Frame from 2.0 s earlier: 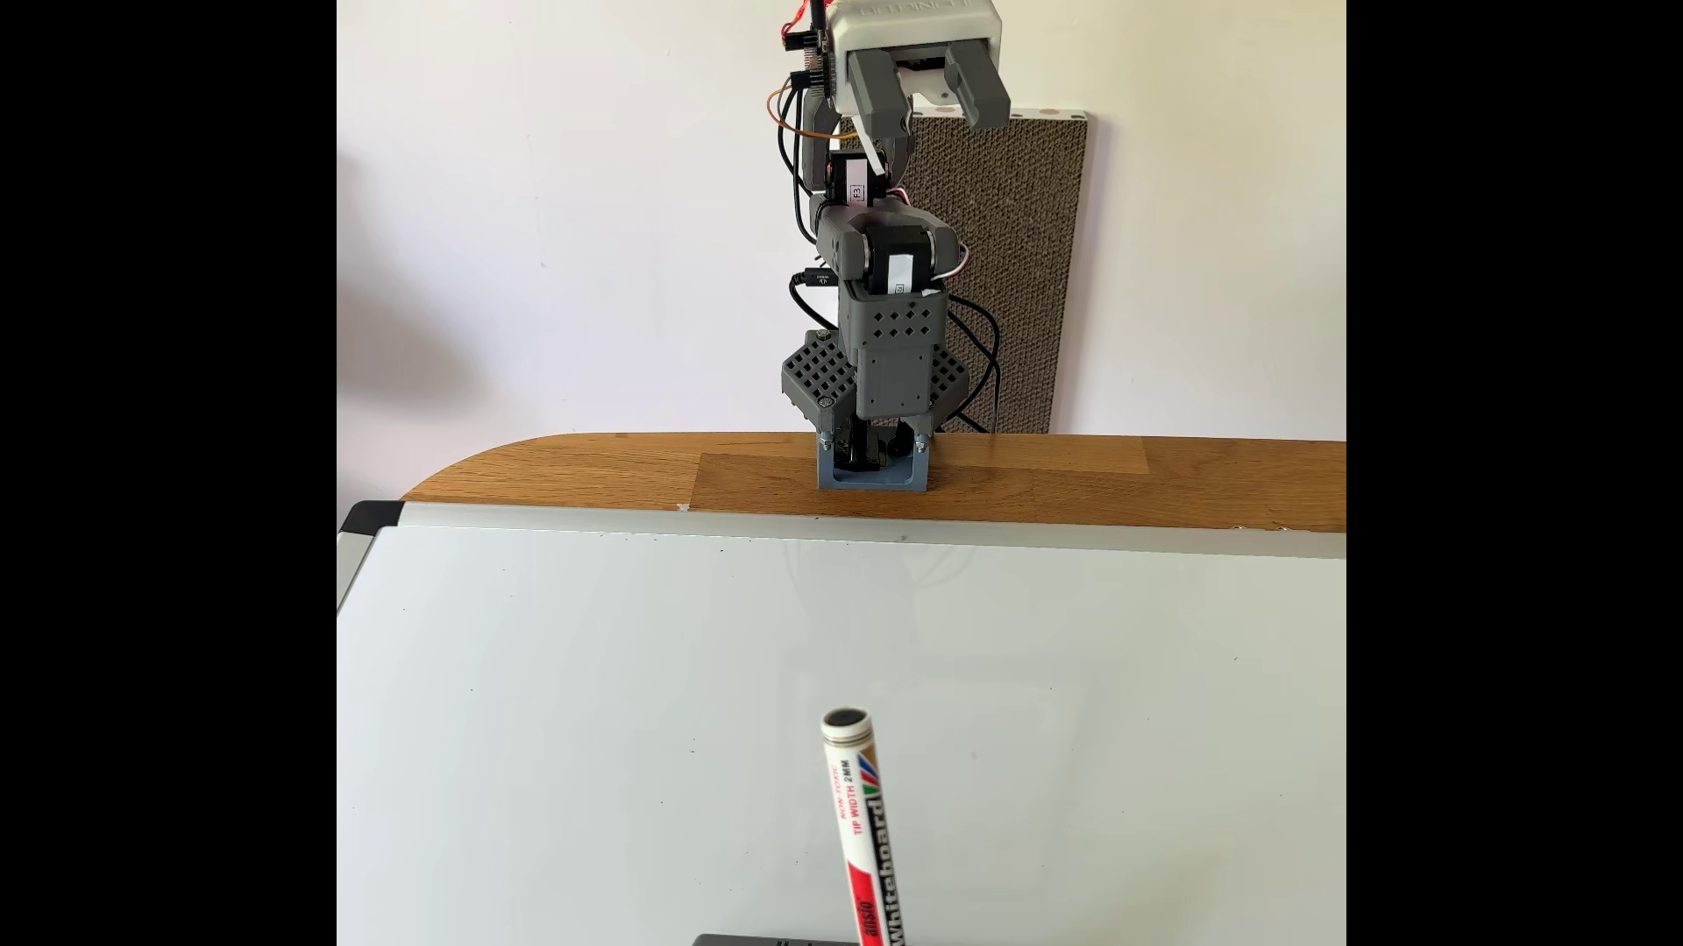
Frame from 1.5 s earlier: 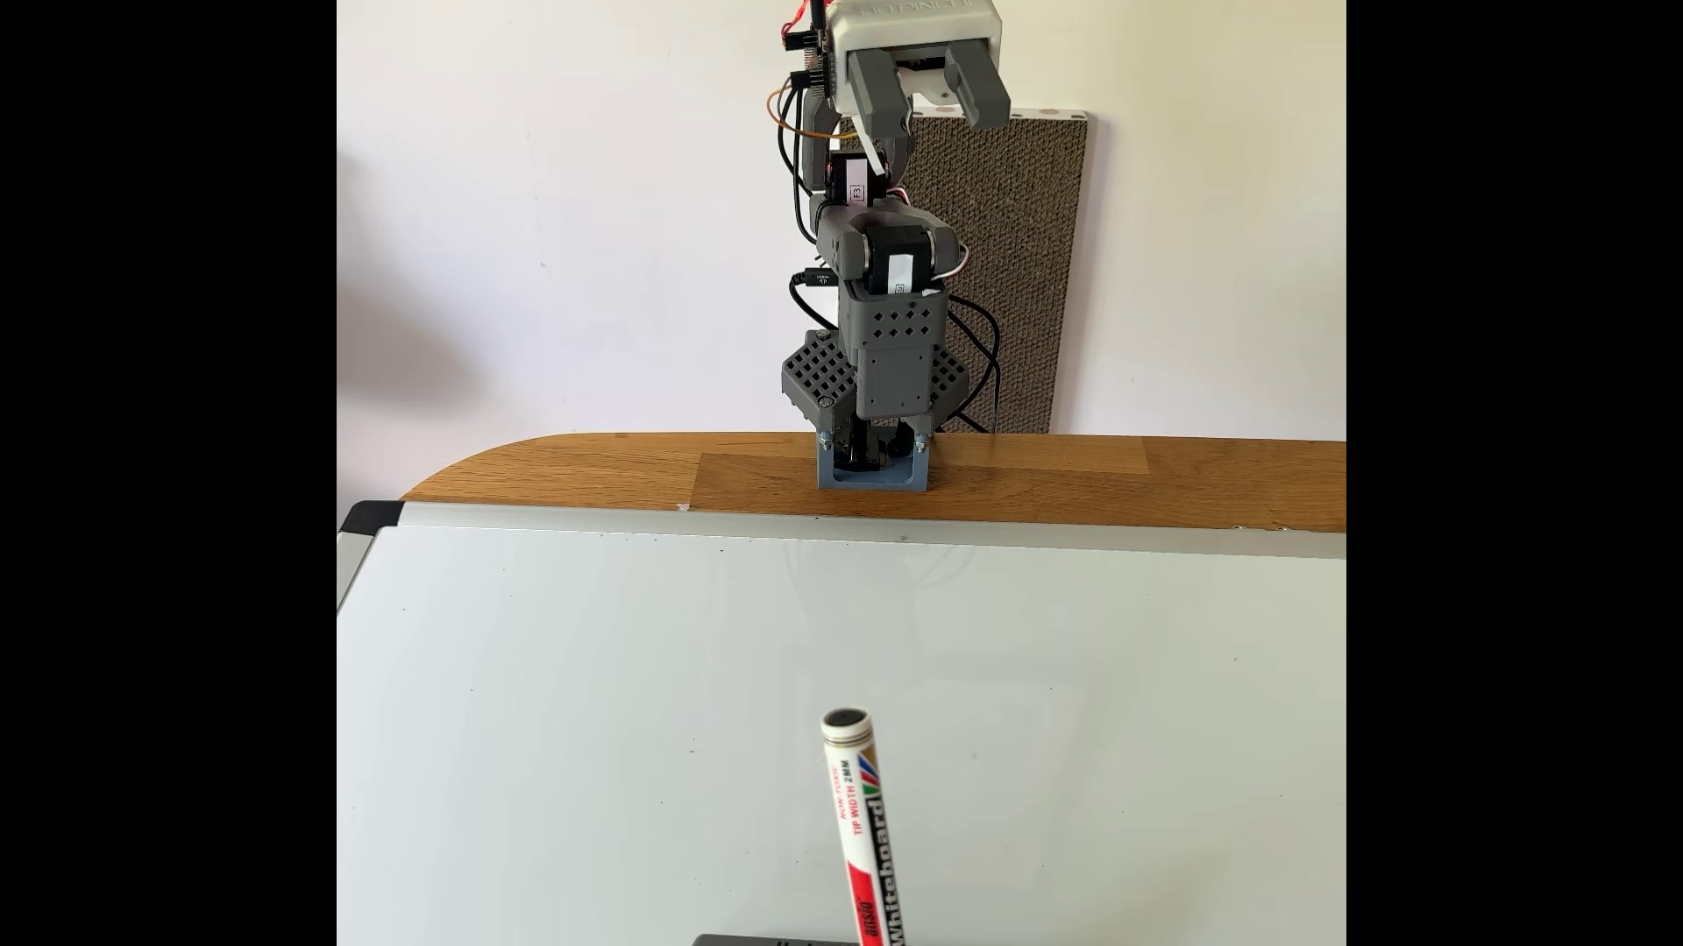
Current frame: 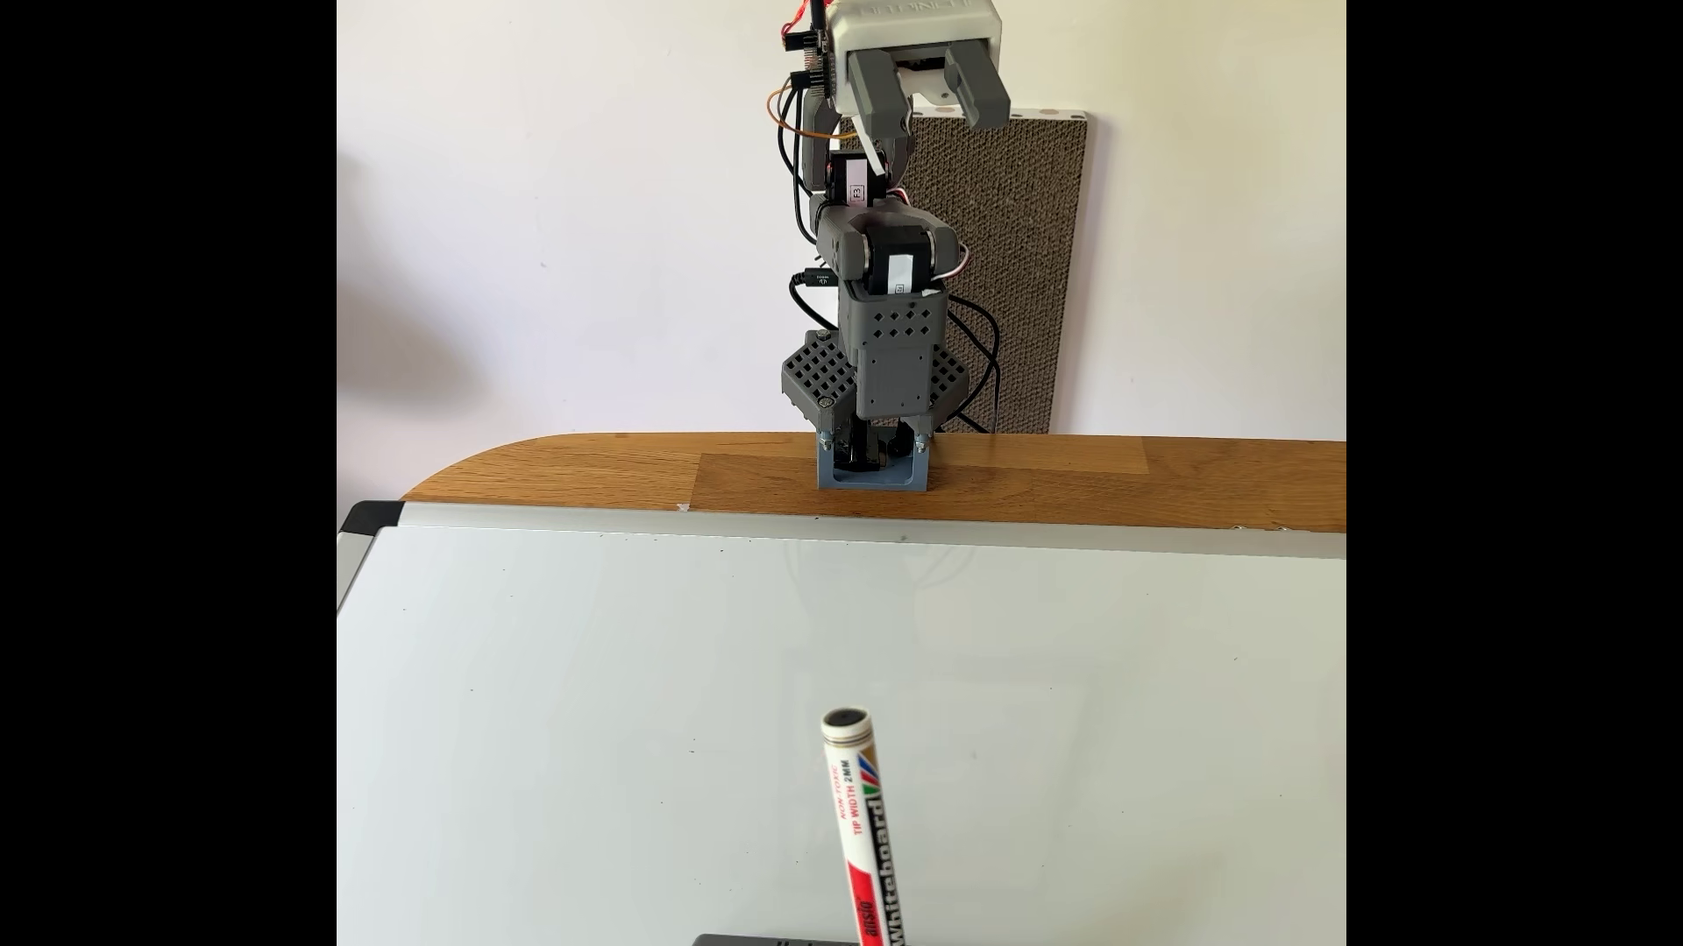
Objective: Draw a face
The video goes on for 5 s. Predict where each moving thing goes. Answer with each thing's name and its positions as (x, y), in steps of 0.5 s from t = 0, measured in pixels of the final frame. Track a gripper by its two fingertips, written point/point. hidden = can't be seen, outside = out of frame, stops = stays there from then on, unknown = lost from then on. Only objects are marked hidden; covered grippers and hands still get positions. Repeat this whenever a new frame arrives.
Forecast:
gripper: (927, 59)/(910, 262) (928, 51)/(912, 260) (986, 81)/(910, 269) (894, 331)/(844, 417) (884, 551)/(829, 547) (881, 651)/(828, 604) (880, 687)/(828, 610) (881, 706)/(831, 600) (881, 703)/(832, 589) (881, 718)/(832, 591) (881, 718)/(832, 591)

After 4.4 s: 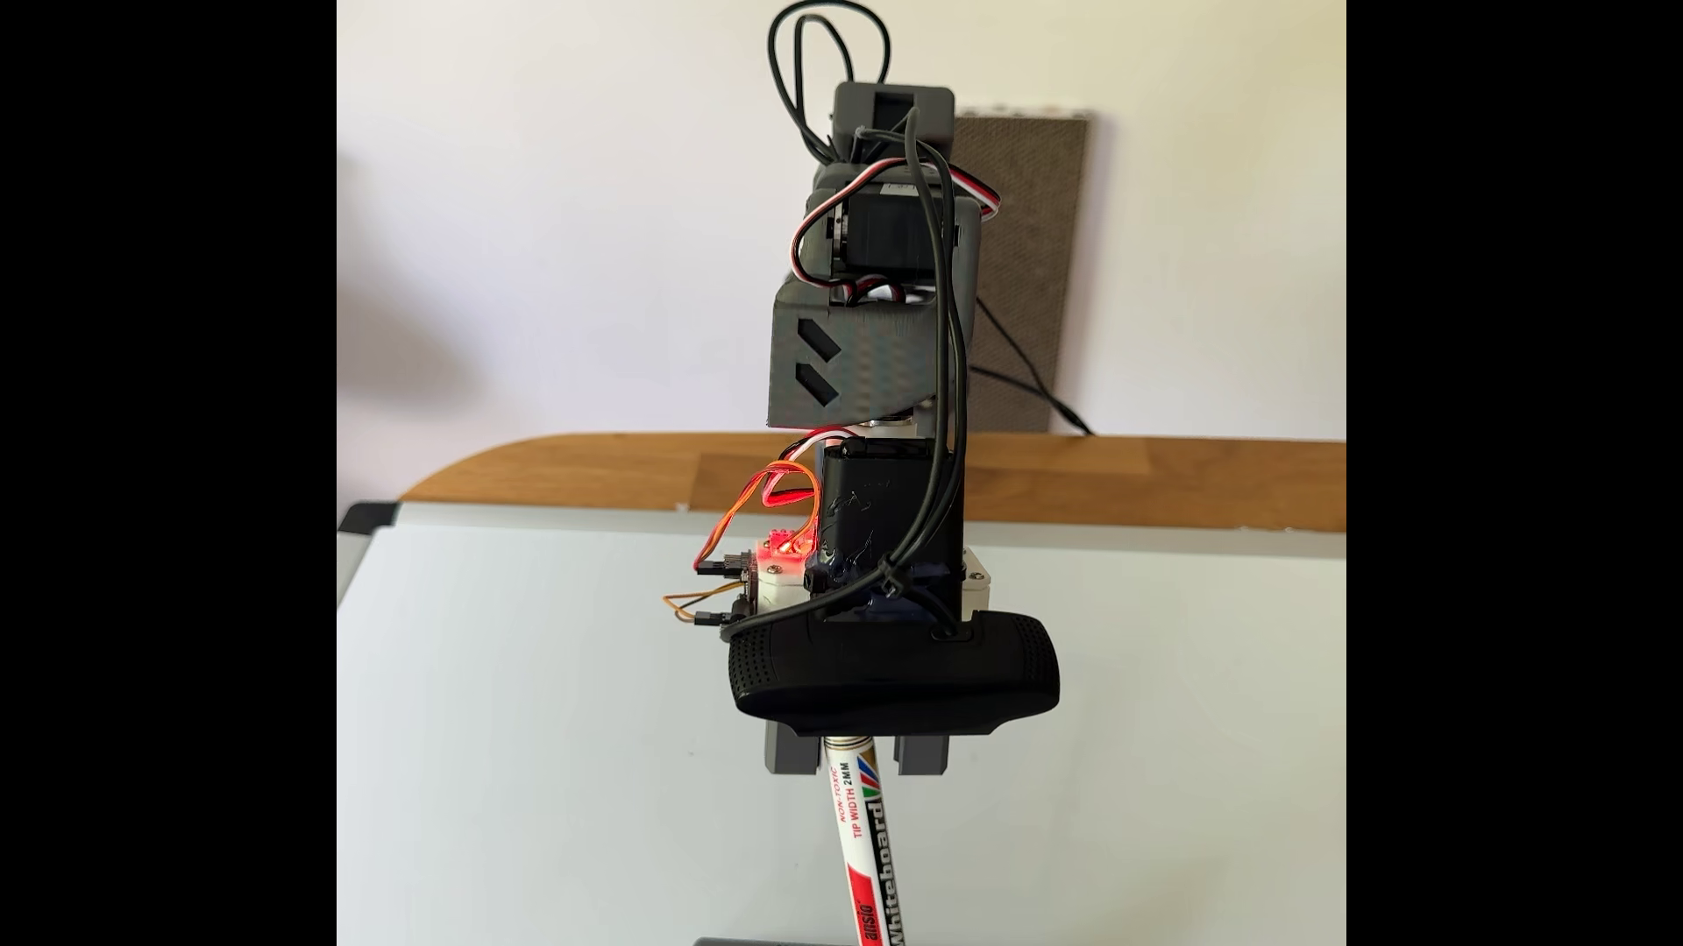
whiteboard marker: (870, 883) (870, 883) (872, 883) (874, 883) (881, 883) (894, 883) (894, 883) (894, 880) (891, 719) (960, 627) (1009, 665)
gripper: (881, 718)/(832, 591) (881, 718)/(832, 591) (877, 755)/(839, 649) (876, 774)/(846, 688) (876, 787)/(859, 737) (876, 780)/(875, 778) (876, 780)/(876, 778) (877, 771)/(877, 770) (874, 601)/(874, 600) (1012, 499)/(1011, 498) (1030, 560)/(1029, 559)

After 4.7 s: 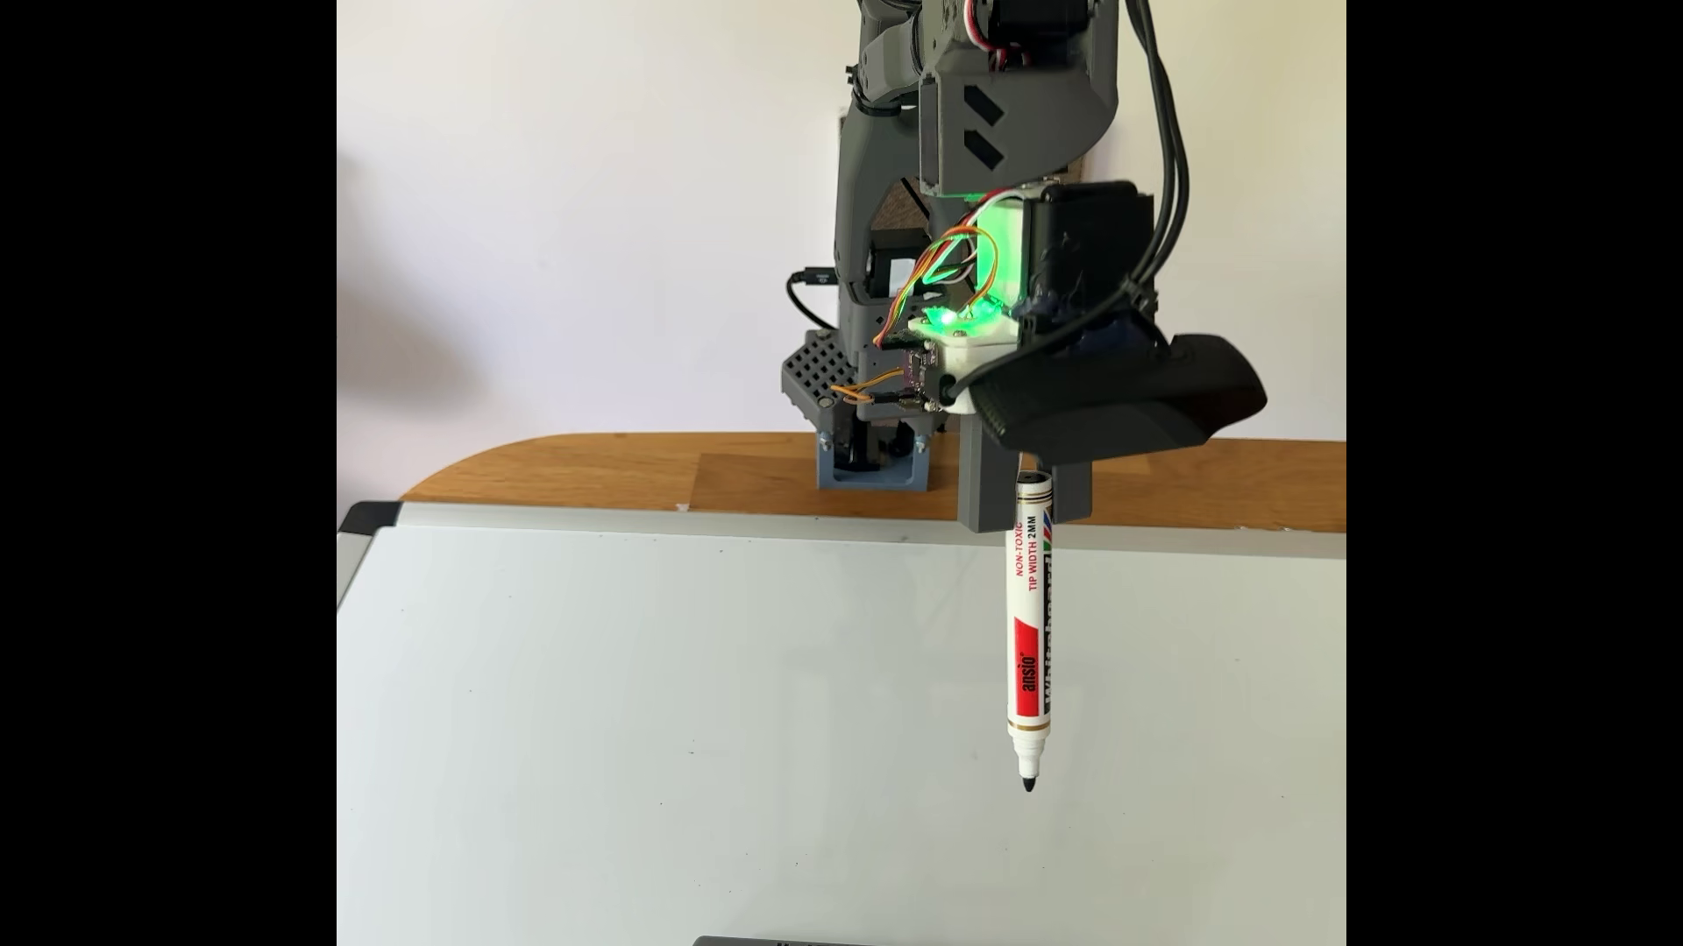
whiteboard marker: (1031, 631) (994, 688) (1010, 733) (1001, 731) (991, 728) (945, 691) (899, 654) (857, 700) (823, 732) (820, 715) (818, 711)
gripper: (1044, 528)/(1043, 528) (1023, 600)/(1021, 599) (1036, 640)/(1035, 639) (1031, 668)/(1030, 667) (1017, 634)/(1016, 633) (1034, 593)/(1033, 592) (916, 556)/(915, 556) (864, 624)/(862, 624) stops

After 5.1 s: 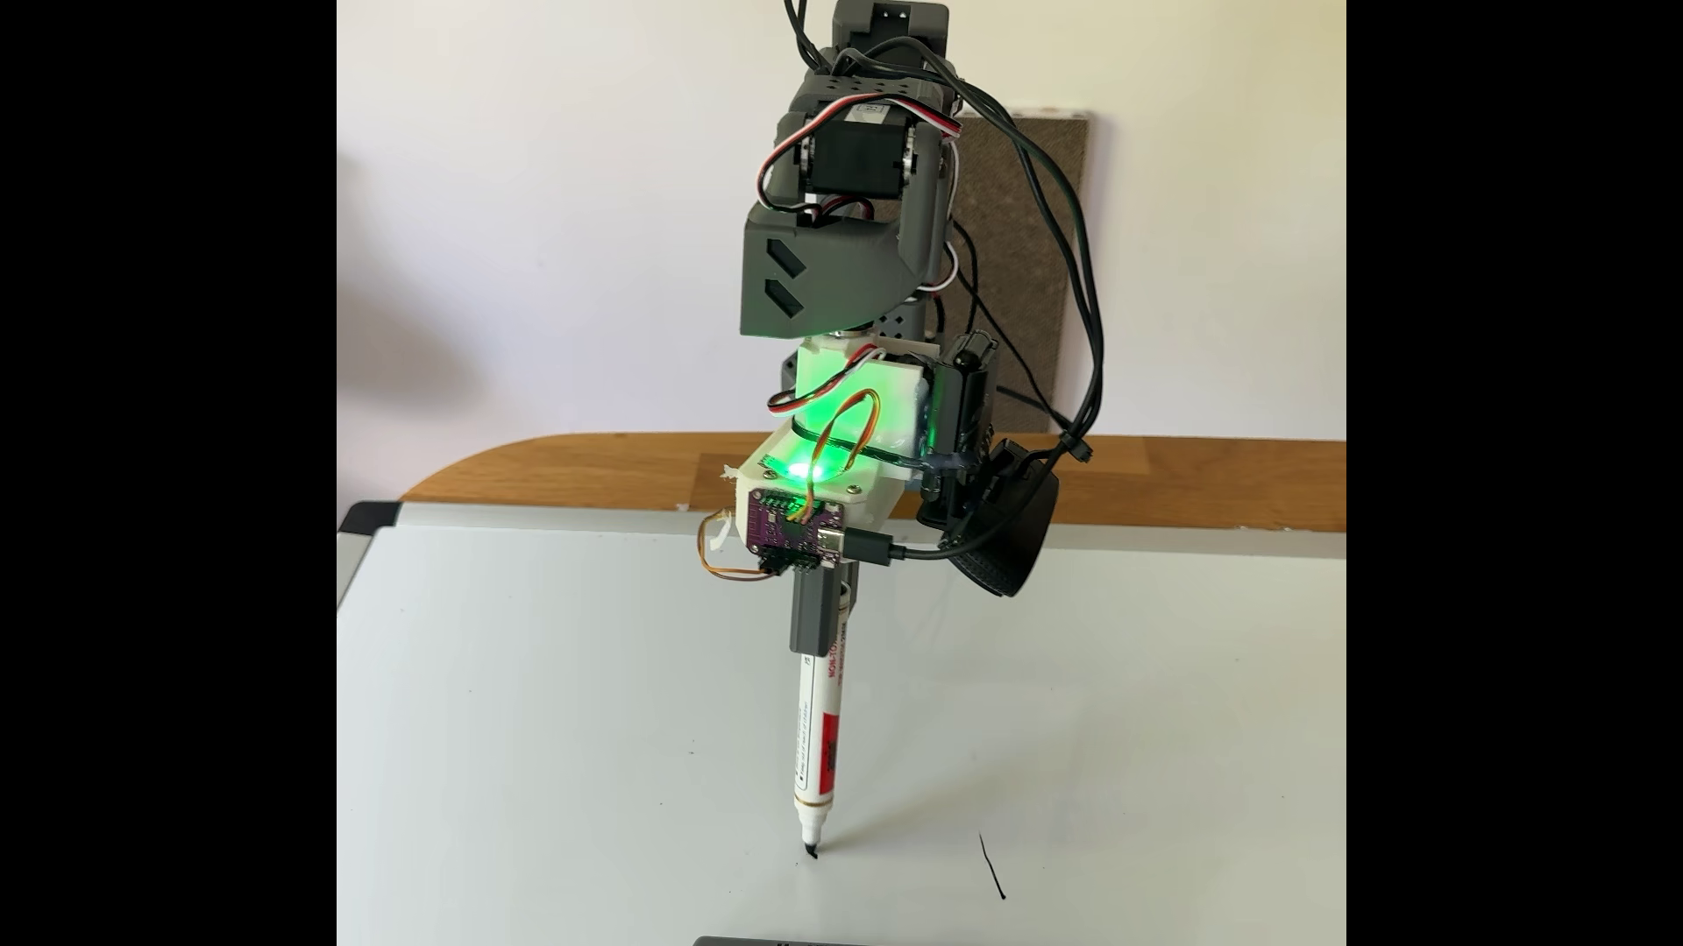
whiteboard marker: (818, 709) (813, 683) (919, 602) (1026, 520) (1078, 536) (1097, 581) (1039, 610) (981, 639) (851, 652) (731, 633) (715, 610)
gripper: (852, 628)/(849, 627) (849, 604)/(847, 604) (849, 583)/(847, 583) (1052, 401)/(1050, 401) (1122, 446)/(1121, 445) (1139, 500)/(1137, 500) (1139, 521)/(1137, 520) (1011, 558)/(1010, 557) (851, 573)/(851, 573) (741, 542)/(741, 542) (717, 523)/(717, 523)

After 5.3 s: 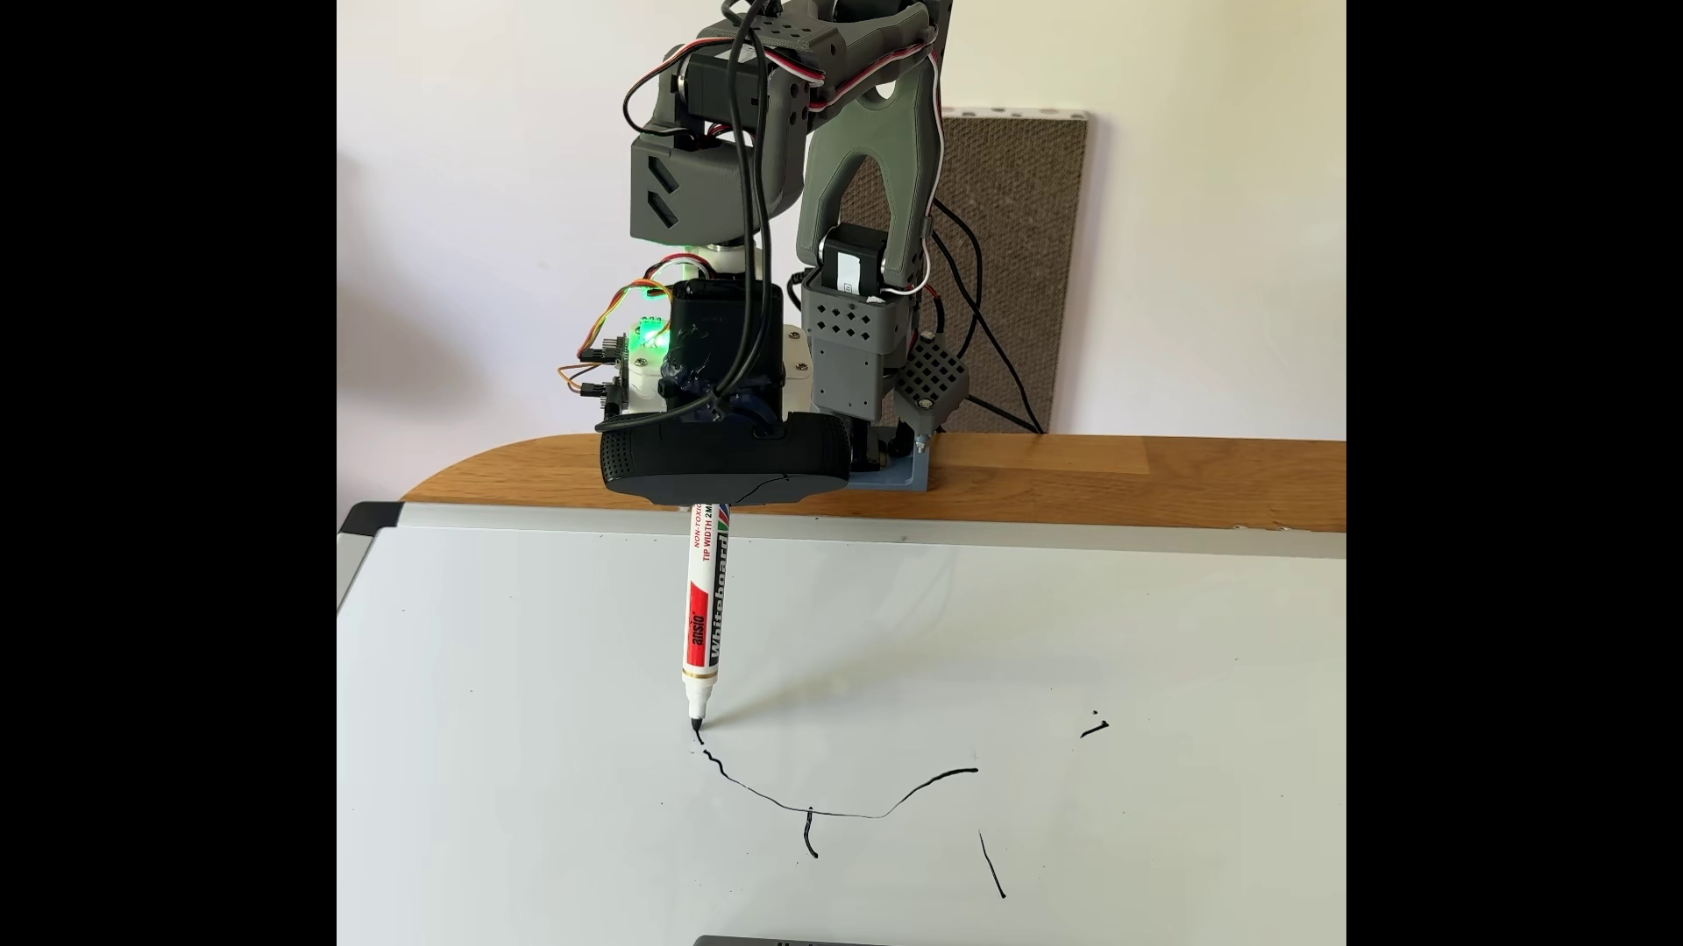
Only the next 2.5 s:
whiteboard marker: (705, 597) (736, 558) (893, 412) (978, 141) (959, 149) (959, 171)
gripper: (714, 512)/(714, 512) (713, 491)/(713, 491) (921, 277)/(921, 277) (970, 76)/(970, 76) (940, 103)/(940, 103) (937, 103)/(937, 103)

